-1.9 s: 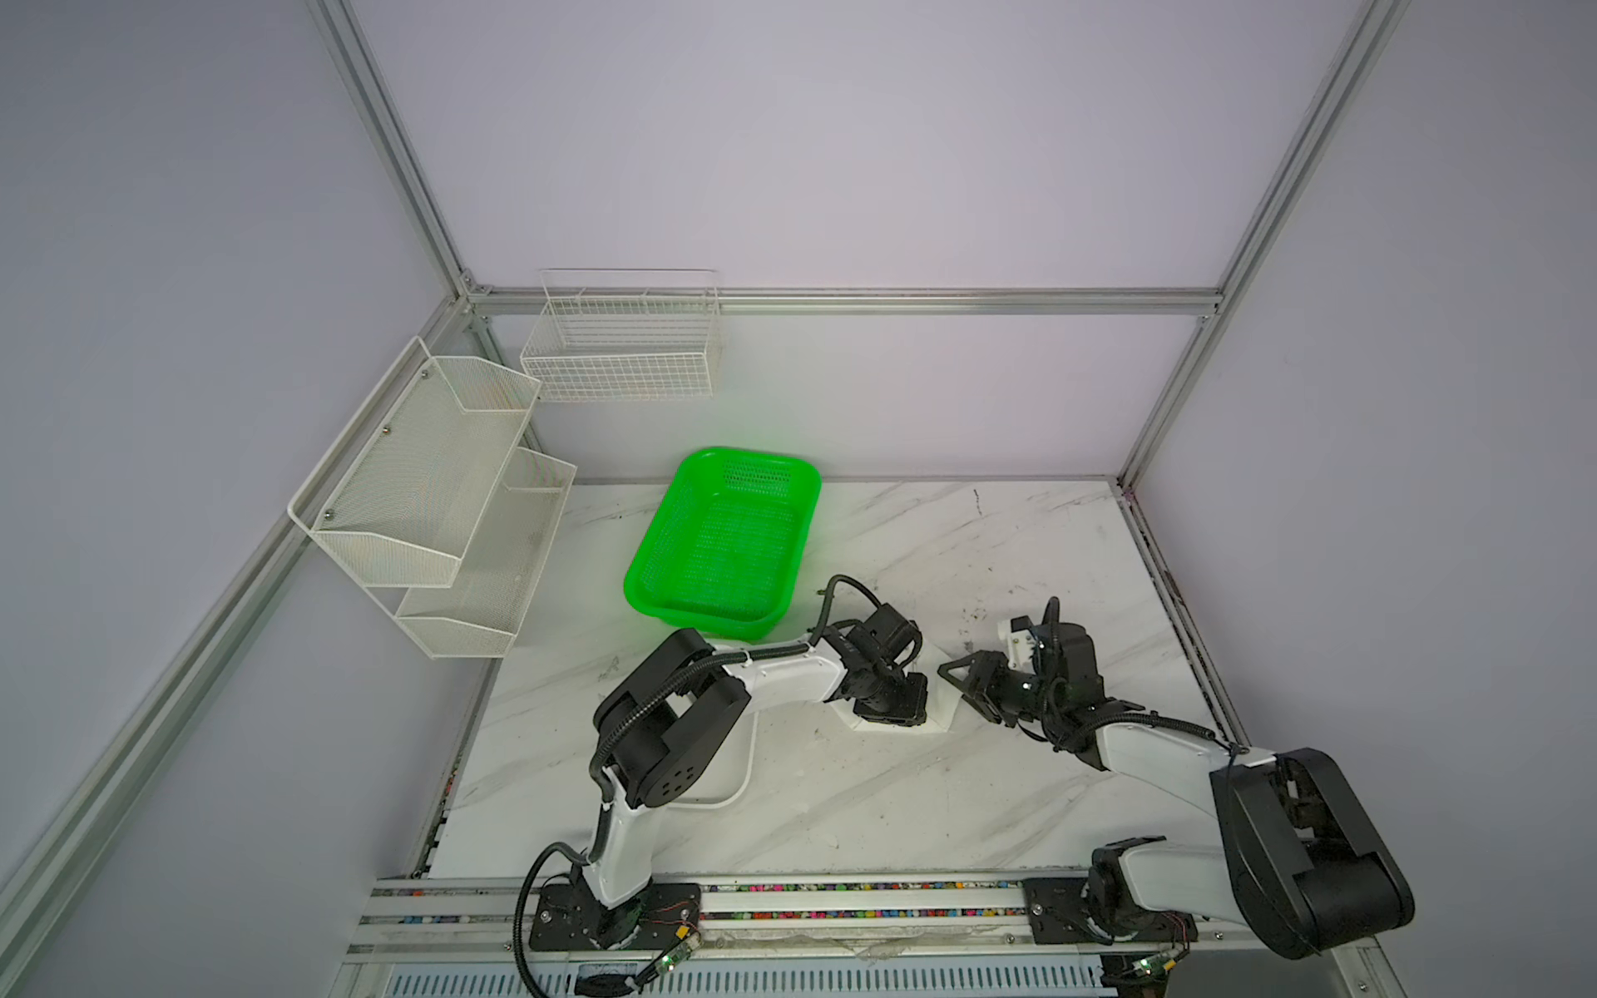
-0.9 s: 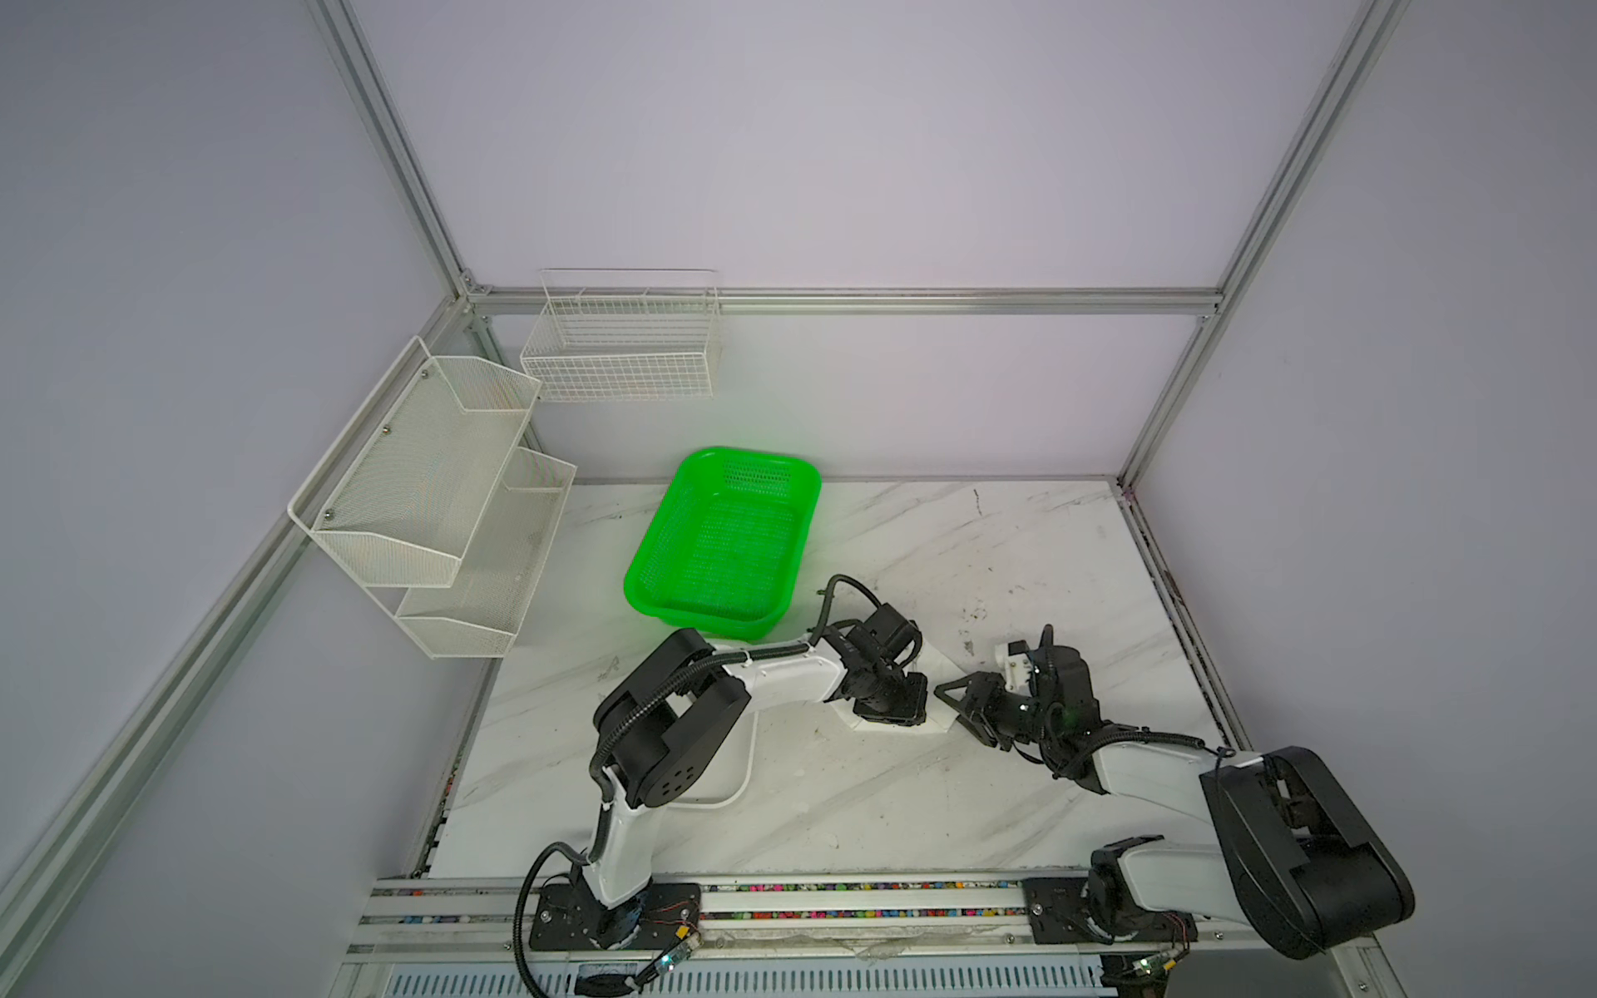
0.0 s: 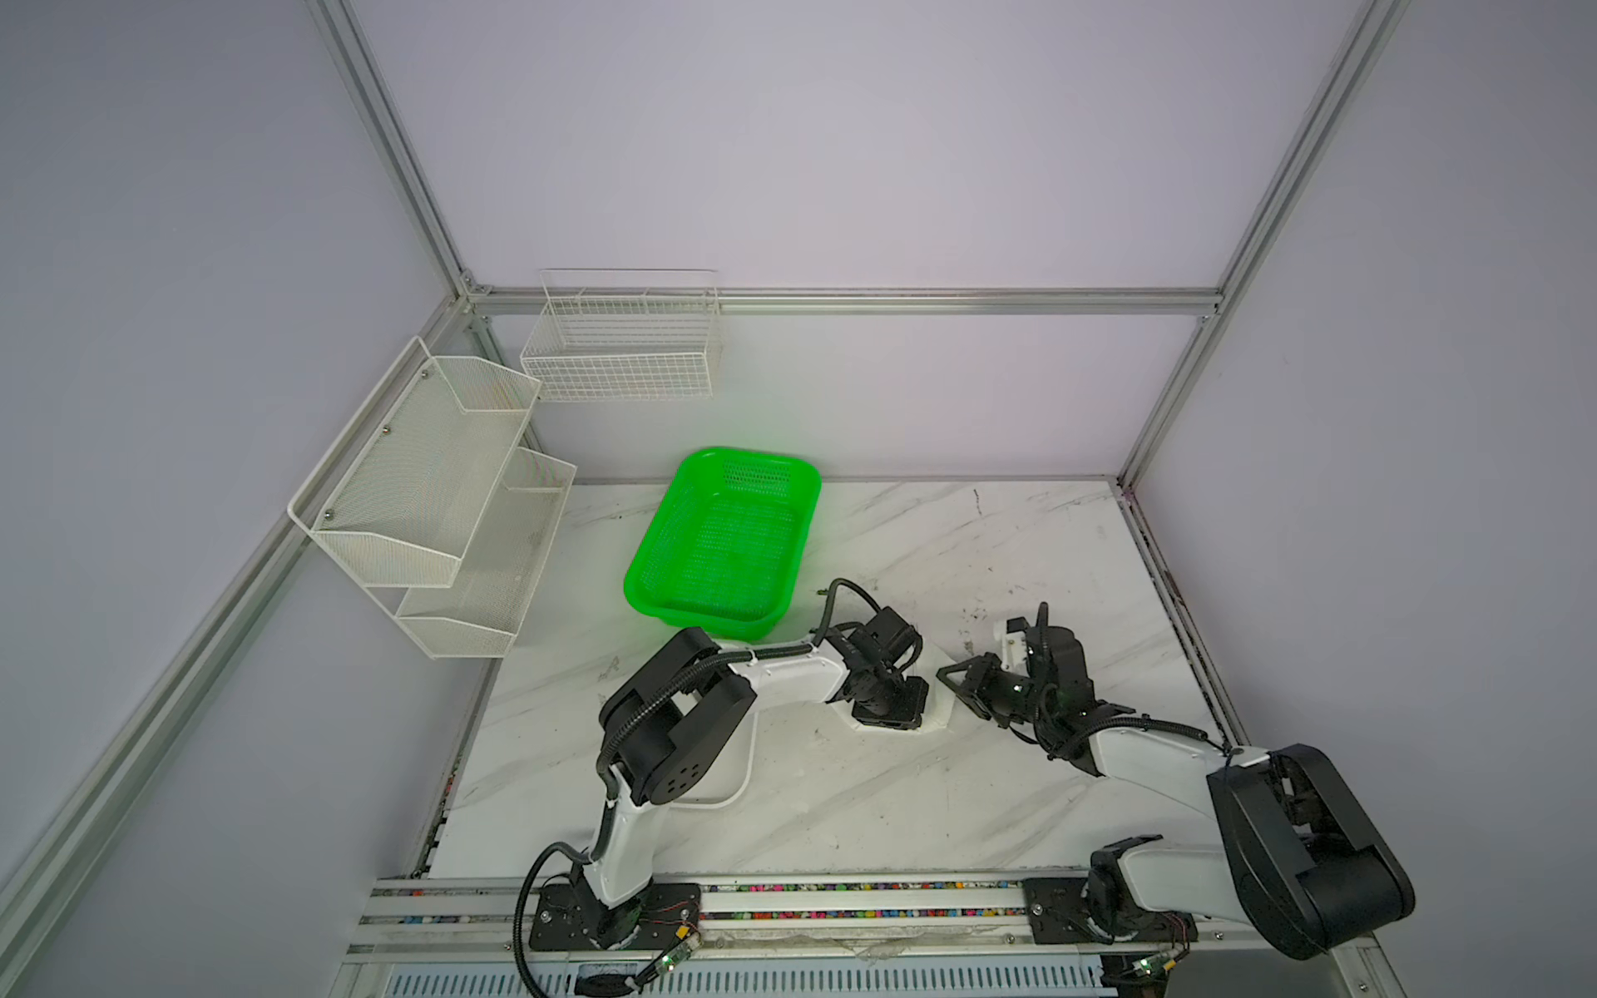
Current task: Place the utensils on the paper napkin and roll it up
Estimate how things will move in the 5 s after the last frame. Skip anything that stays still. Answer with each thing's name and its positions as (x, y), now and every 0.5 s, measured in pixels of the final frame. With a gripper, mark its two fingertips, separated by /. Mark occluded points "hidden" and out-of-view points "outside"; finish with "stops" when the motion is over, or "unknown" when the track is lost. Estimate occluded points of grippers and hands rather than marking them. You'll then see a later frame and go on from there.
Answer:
robot's left gripper: (919, 723)/(919, 723) (913, 717)/(914, 717) (884, 710)/(885, 710) (887, 708)/(889, 707) (880, 716)/(881, 716) (870, 689)/(883, 685) (862, 689)/(882, 682) (876, 679)/(890, 675) (887, 680)/(888, 679) stops
robot's right gripper: (937, 673)/(944, 681) (911, 672)/(922, 681) (898, 683)/(912, 694) (895, 685)/(909, 697) (891, 693)/(908, 705) (891, 700)/(907, 711) (891, 700)/(908, 711) (892, 703)/(909, 714) (913, 694)/(931, 704) (945, 685)/(959, 694) (921, 703)/(933, 709)

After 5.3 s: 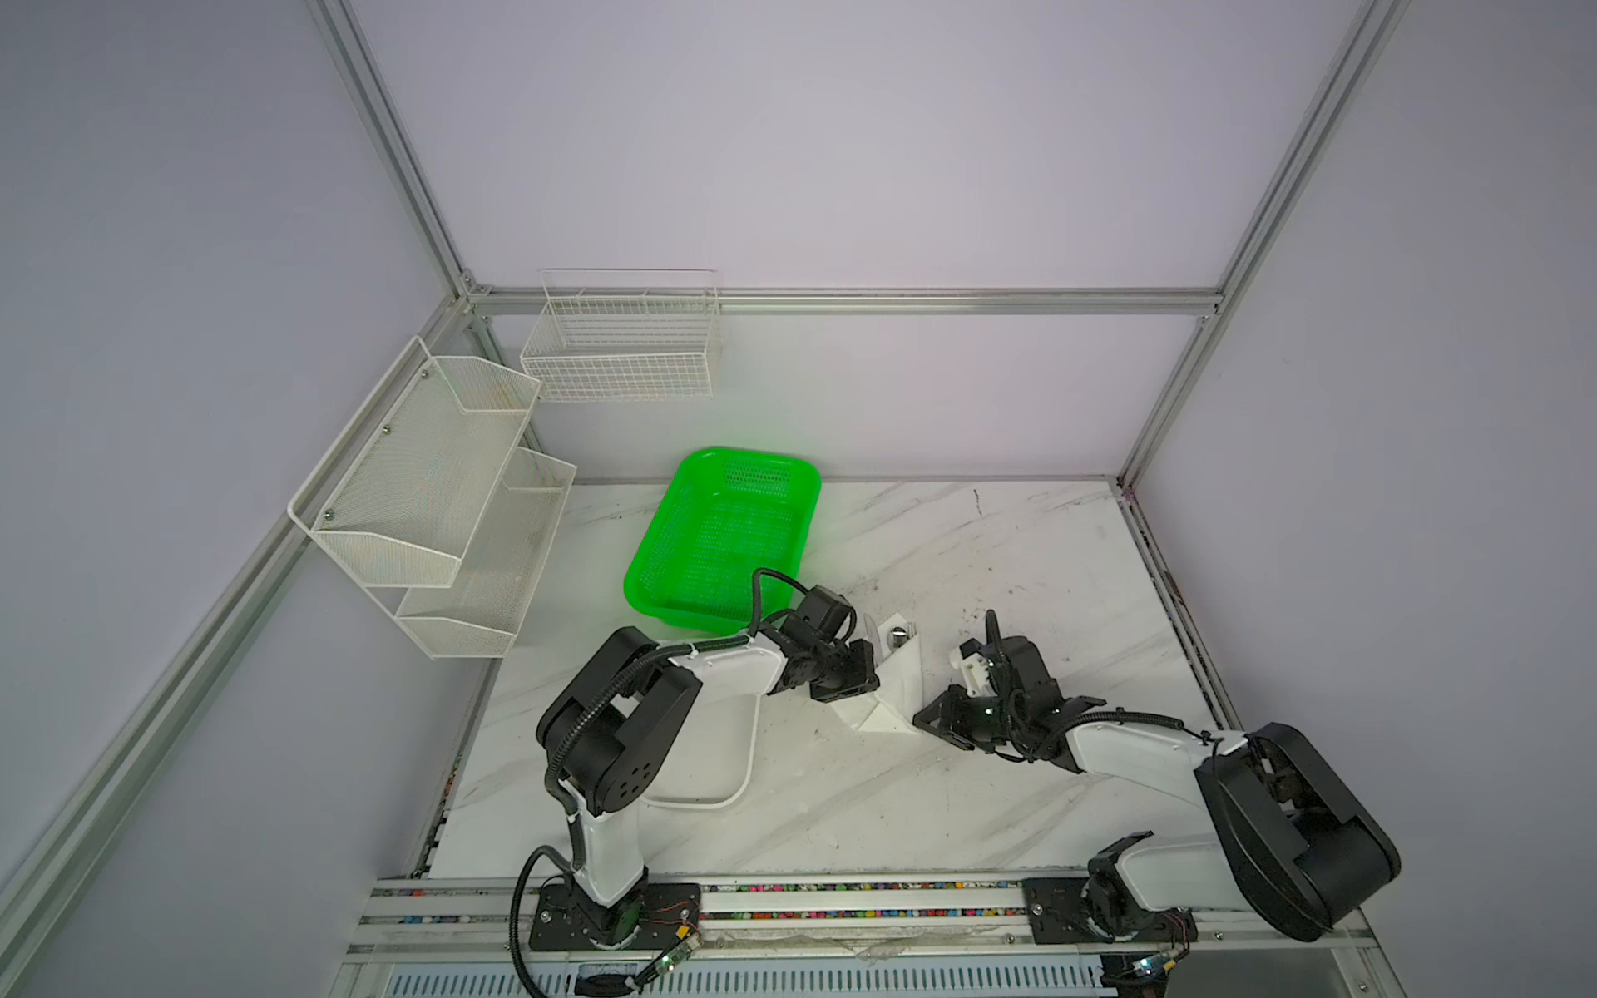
robot's right gripper: (914, 720)/(921, 724) (915, 726)/(922, 730) (906, 724)/(913, 728) (908, 707)/(915, 711) (896, 721)/(903, 725) (899, 704)/(906, 708) (923, 682)/(931, 688) (933, 674)/(940, 679) (924, 683)/(927, 686) (906, 682)/(910, 684) (885, 709)/(889, 712)

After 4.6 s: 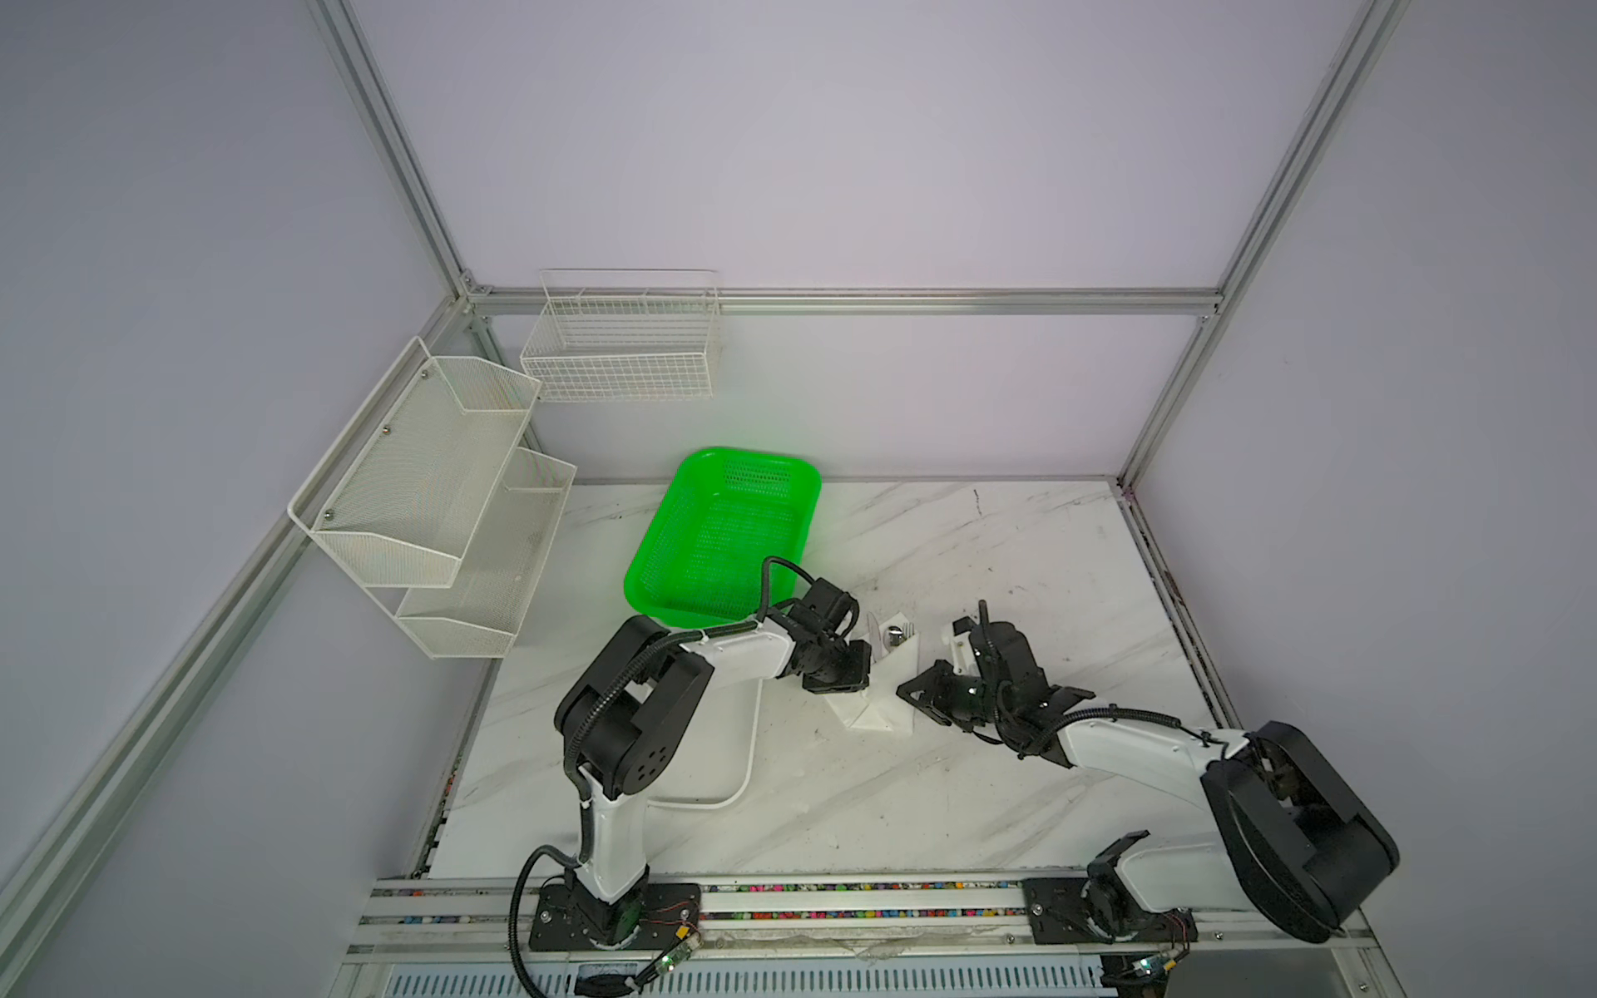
robot's left gripper: (866, 682)/(867, 682) (864, 684)/(865, 684) (864, 684)/(865, 684) (865, 684)/(866, 683) (849, 673)/(870, 671) (816, 666)/(845, 663) (810, 677)/(840, 675) (833, 675)/(862, 671) stops

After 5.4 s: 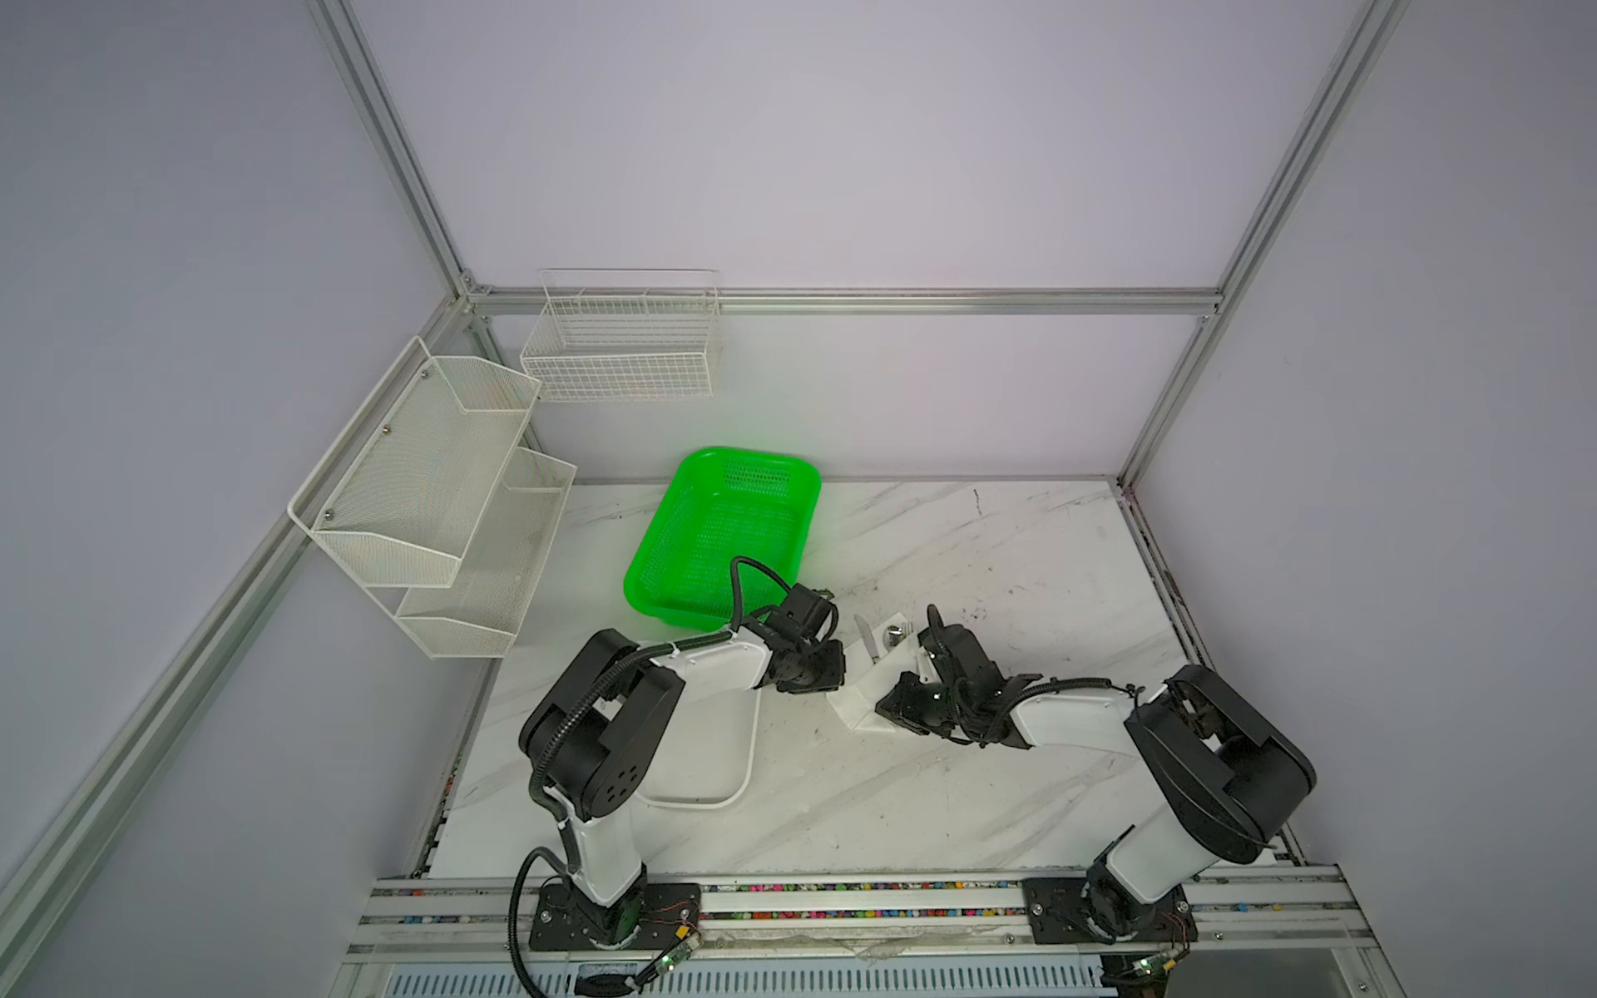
white paper napkin: (878, 676) (882, 676) (888, 674) (896, 672) (901, 671) (905, 671) (913, 671) (917, 671) stops
robot's left gripper: (831, 678)/(842, 677) (845, 672)/(846, 672) (860, 663)/(861, 663) (879, 651)/(880, 651) (882, 652)/(882, 651) (904, 651)/(905, 651) (927, 654)/(928, 654) (932, 646)/(933, 646) (939, 652)/(939, 652) (950, 664)/(951, 663) (951, 662)/(951, 662)
robot's right gripper: (876, 708)/(883, 711) (878, 708)/(885, 711) (884, 709)/(892, 712) (888, 707)/(895, 711) (901, 707)/(906, 710) (897, 714)/(902, 717) (896, 714)/(902, 717) (907, 704)/(913, 708) (909, 714)/(914, 717) (912, 709)/(921, 715) (914, 702)/(937, 719)

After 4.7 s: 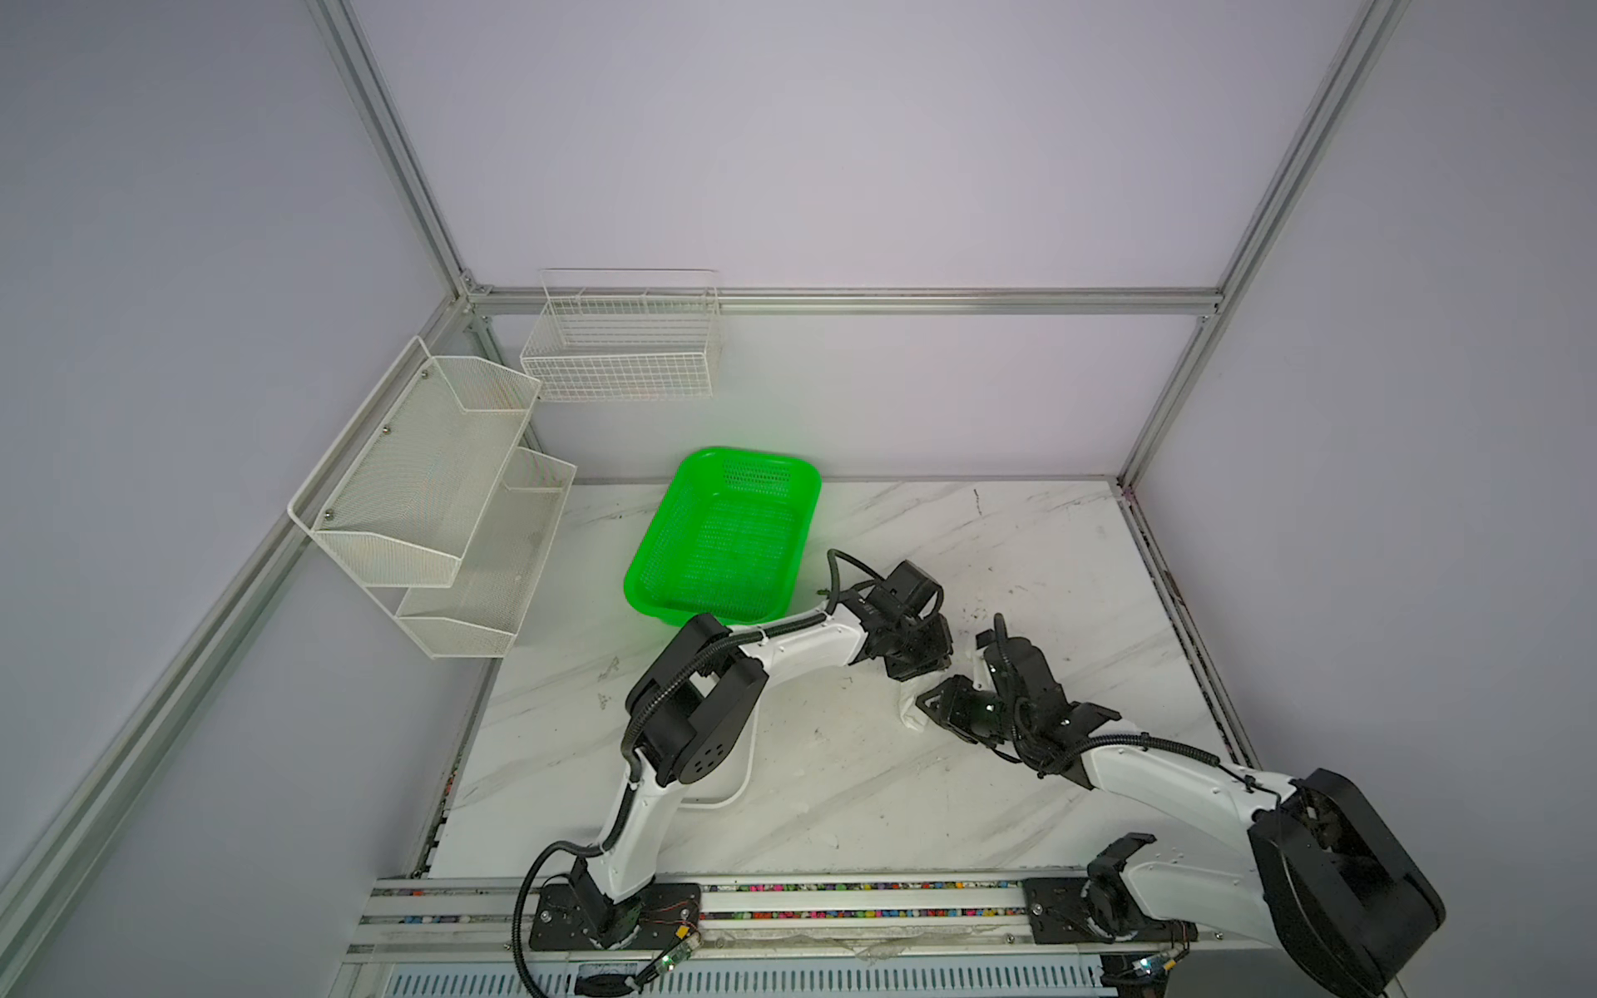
robot's left gripper: (950, 662)/(951, 662) (951, 665)/(952, 665) (953, 666)/(954, 666) (955, 666)/(955, 666) (959, 665)/(959, 665) (961, 663)/(962, 663) (963, 664)/(964, 664) (964, 665)/(965, 665) (965, 666)/(965, 665) (962, 670)/(965, 668) (917, 638)/(941, 629)

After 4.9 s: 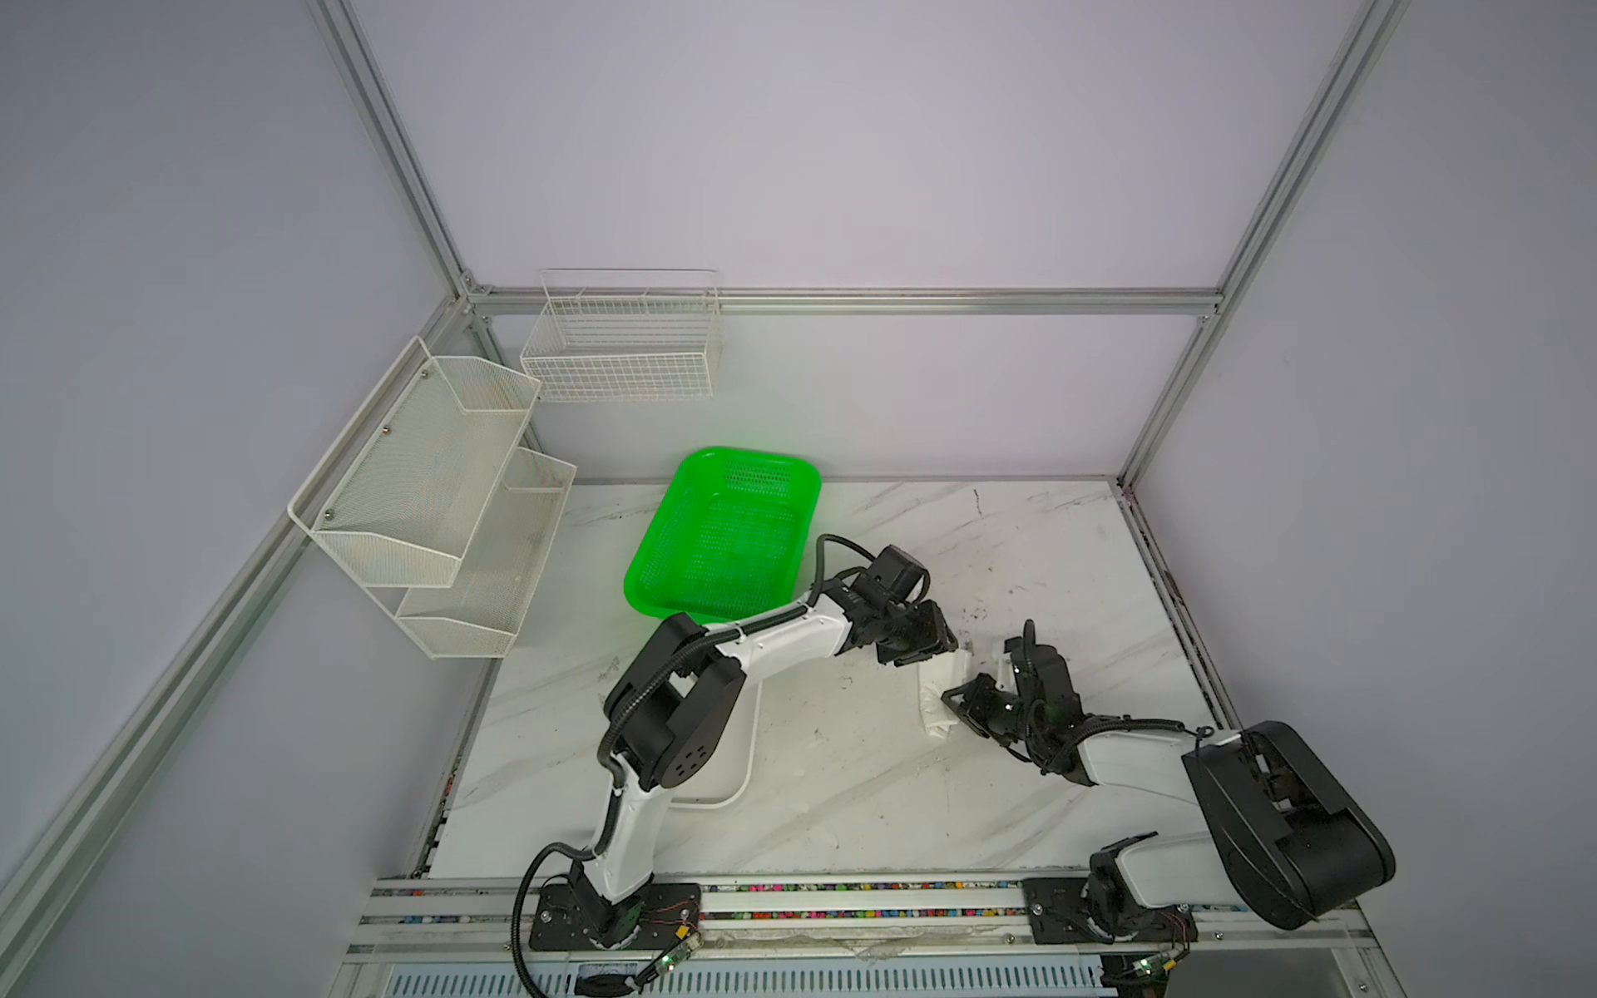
robot's left gripper: (933, 652)/(956, 643) (904, 650)/(914, 646) (941, 699)/(945, 697) (938, 720)/(941, 719) (932, 726)/(935, 726) (940, 725)/(943, 725) (934, 739)/(937, 738) (929, 708)/(931, 708) (923, 717)/(926, 716) (917, 666)/(925, 664) (925, 650)/(931, 649)

